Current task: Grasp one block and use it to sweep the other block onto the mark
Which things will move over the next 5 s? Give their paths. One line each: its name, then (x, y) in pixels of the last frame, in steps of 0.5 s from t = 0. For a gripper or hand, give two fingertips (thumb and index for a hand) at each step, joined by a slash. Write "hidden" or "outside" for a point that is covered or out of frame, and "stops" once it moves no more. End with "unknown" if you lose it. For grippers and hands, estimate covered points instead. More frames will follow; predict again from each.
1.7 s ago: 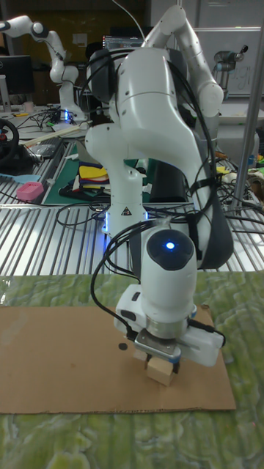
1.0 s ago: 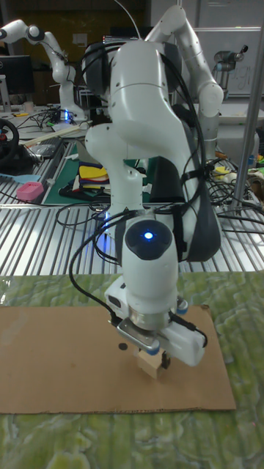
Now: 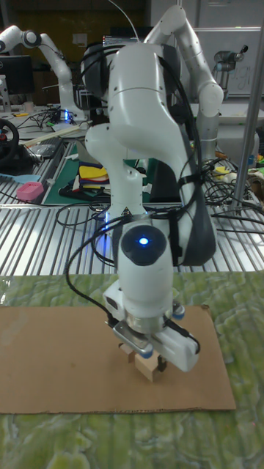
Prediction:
large wooden block: (148, 365) (149, 366) (150, 366) (141, 368) (136, 367) (133, 365) (131, 362) (130, 360) (129, 357) (129, 358) (131, 363)
robot gripper: (137, 356)/(161, 371) (138, 356)/(163, 371) (139, 357)/(164, 371) (129, 359)/(155, 373) (124, 359)/(150, 372) (122, 357)/(147, 370) (119, 356)/(145, 367) (118, 353)/(143, 365) (117, 351)/(142, 362) (117, 353)/(143, 363) (119, 358)/(146, 368)

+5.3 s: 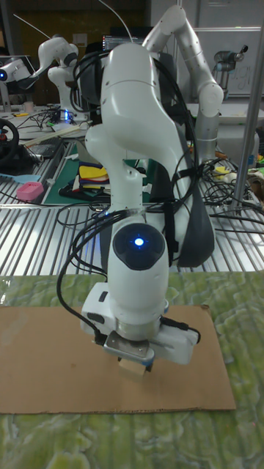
large wooden block: (133, 365) (133, 373) (137, 369) (139, 364) (135, 362) (131, 360) (129, 358) (129, 356) (128, 354) (128, 353) (128, 351)
robot gripper: (120, 361)/(148, 371) (119, 370)/(148, 376) (122, 367)/(152, 370) (125, 362)/(154, 365) (121, 360)/(150, 363) (117, 358)/(145, 361) (115, 356)/(143, 359) (114, 354)/(143, 357) (114, 352)/(142, 355) (114, 350)/(142, 352) (114, 348)/(142, 350)

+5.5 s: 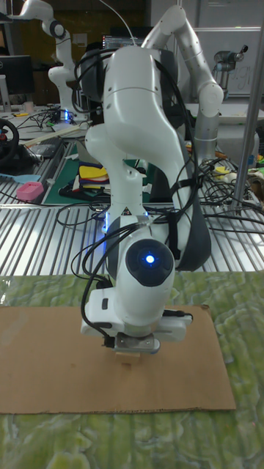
large wooden block: (128, 349) (129, 352) (130, 354) (132, 356) (138, 353) (148, 345) (150, 340) (148, 333) (147, 326) (145, 325) (142, 325)
robot gripper: (115, 346)/(142, 348) (115, 349)/(144, 351) (116, 352)/(145, 355) (117, 353)/(147, 356) (124, 349)/(153, 352) (134, 342)/(163, 344) (136, 336)/(164, 338) (135, 329)/(162, 332) (134, 321)/(161, 326) (132, 320)/(159, 326) (129, 319)/(156, 326)

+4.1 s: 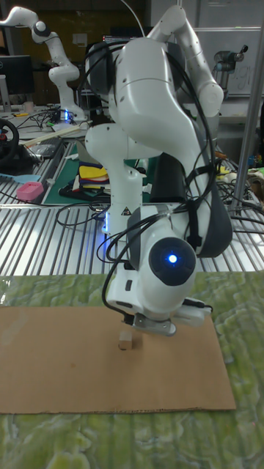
large wooden block: (147, 325) (144, 325) (141, 325) (141, 326) (141, 326) (140, 326) (140, 325) (140, 325) (144, 324) (155, 321) (165, 318)
robot gripper: (134, 320)/(161, 325) (131, 320)/(158, 326) (129, 319)/(156, 326) (128, 319)/(155, 327) (128, 319)/(155, 327) (127, 319)/(154, 327) (127, 319)/(154, 327) (127, 318)/(154, 327) (132, 318)/(158, 326) (142, 316)/(168, 323) (152, 315)/(179, 321)

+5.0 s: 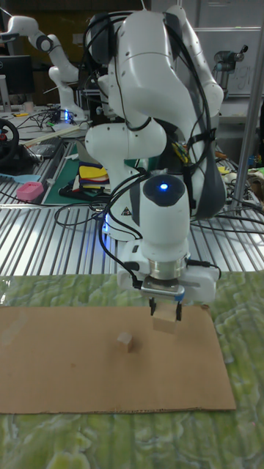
large wooden block: (165, 318) (166, 320) (167, 323) (166, 326) (156, 331) (146, 336) (144, 337) stops
robot gripper: (152, 315)/(179, 321) (153, 317)/(180, 323) (153, 319)/(181, 326) (153, 320)/(182, 328) (151, 321)/(187, 329) (148, 321)/(191, 331) (133, 315)/(178, 323) (115, 307)/(162, 312) (113, 297)/(160, 300) (112, 286)/(158, 287) (111, 283)/(155, 285)

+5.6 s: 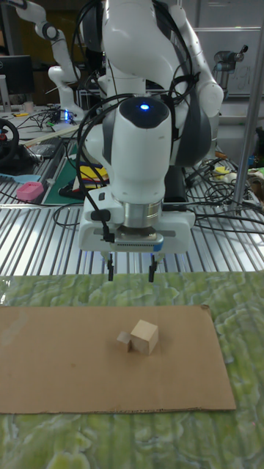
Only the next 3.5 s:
robot gripper: (111, 281)/(151, 282) (122, 281)/(140, 282) (128, 282)/(134, 282) (132, 293)/(137, 293) (136, 310)/(141, 310) (137, 318)/(142, 318) stops
human hand on the left: outside (238, 115)/(234, 115) outside outside outside outside outside (240, 48)/(239, 43)

